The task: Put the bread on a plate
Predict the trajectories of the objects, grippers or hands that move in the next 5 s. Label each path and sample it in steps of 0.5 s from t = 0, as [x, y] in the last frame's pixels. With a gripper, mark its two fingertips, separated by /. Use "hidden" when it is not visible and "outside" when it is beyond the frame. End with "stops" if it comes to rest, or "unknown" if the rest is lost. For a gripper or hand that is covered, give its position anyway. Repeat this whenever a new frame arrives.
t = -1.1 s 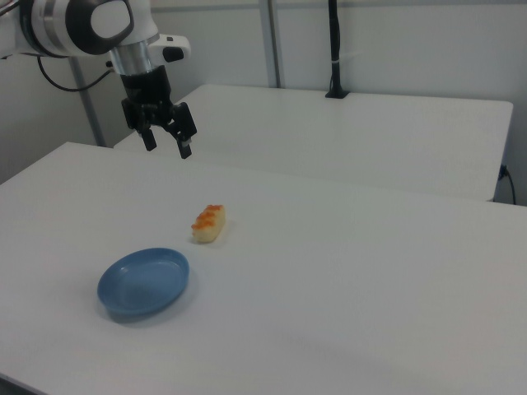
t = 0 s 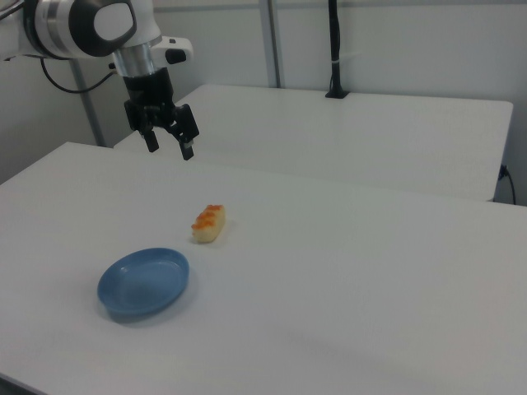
toasted bread roll: [209, 224] [209, 224] [209, 224] [209, 224] [209, 224] [208, 224] [192, 228] [172, 233] [161, 243] [153, 256] [144, 269]
gripper: [190, 158]/[158, 151] [206, 157]/[175, 151] [218, 172]/[188, 167] [230, 190]/[201, 185] [222, 213]/[193, 208] [224, 224]/[196, 219] [218, 223]/[203, 219] [197, 220]/[181, 217] [158, 264]/[141, 260] [161, 268]/[136, 261] [164, 234]/[133, 227]

